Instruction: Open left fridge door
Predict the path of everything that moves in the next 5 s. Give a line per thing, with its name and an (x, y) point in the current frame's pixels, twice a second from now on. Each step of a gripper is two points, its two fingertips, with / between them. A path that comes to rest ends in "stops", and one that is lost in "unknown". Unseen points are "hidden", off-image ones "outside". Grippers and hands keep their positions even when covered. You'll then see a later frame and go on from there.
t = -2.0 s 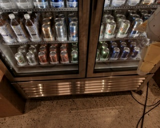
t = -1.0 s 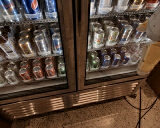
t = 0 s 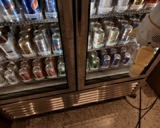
robot gripper: (129, 35)/(132, 75) (123, 38)/(123, 78) (118, 39)/(116, 79) (115, 42)/(119, 79) (111, 44)/(123, 79) (103, 46)/(116, 82) (96, 47)/(110, 85) (90, 48)/(106, 87) (89, 49)/(108, 87) (88, 49)/(109, 87) (86, 49)/(108, 87)

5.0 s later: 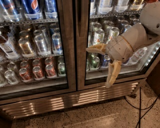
robot gripper: (86, 49)/(108, 87) (86, 43)/(109, 85) (86, 40)/(111, 85) (85, 39)/(111, 84) (84, 35)/(111, 84) (83, 31)/(111, 84) (82, 31)/(110, 83) (81, 33)/(109, 82) (81, 35)/(108, 80) (82, 35)/(107, 81) (84, 34)/(103, 81)

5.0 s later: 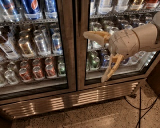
steel-framed glass fridge door: (38, 49) (37, 51) (37, 52) (37, 52) (37, 52) (37, 52) (41, 51) (44, 50) (44, 49) (44, 49) (43, 48)
robot gripper: (84, 34)/(103, 81) (81, 28)/(99, 70) (78, 26)/(95, 66) (74, 25)/(91, 66) (70, 24)/(86, 65) (70, 24)/(86, 65) (72, 24)/(86, 66) (73, 24)/(85, 63) (72, 24)/(79, 53) (72, 24)/(73, 44) (71, 25)/(71, 40)

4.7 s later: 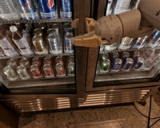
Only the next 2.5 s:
steel-framed glass fridge door: (44, 49) (43, 47) (42, 46) (34, 50) (25, 57) (24, 59)
robot gripper: (72, 24)/(71, 40) (71, 25)/(71, 40) (70, 27)/(70, 40) (69, 33)/(69, 41) (69, 39)/(69, 41) (69, 39)/(69, 42)

